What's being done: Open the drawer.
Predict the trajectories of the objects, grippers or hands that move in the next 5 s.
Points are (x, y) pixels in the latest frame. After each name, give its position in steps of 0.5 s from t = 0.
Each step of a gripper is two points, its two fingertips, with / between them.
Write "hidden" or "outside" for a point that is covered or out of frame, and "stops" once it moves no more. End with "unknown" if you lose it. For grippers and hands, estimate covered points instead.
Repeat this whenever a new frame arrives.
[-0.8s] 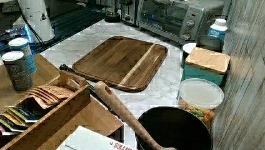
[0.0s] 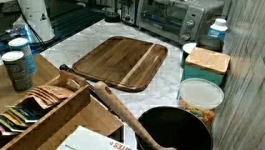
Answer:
black robot gripper: outside outside (99, 45)/(130, 40) (94, 56)/(124, 52) (87, 75)/(114, 71) (86, 81)/(110, 77) (88, 83)/(113, 79) (87, 85)/(114, 82) (84, 86)/(112, 86) (82, 89)/(112, 91) (86, 88)/(116, 90)

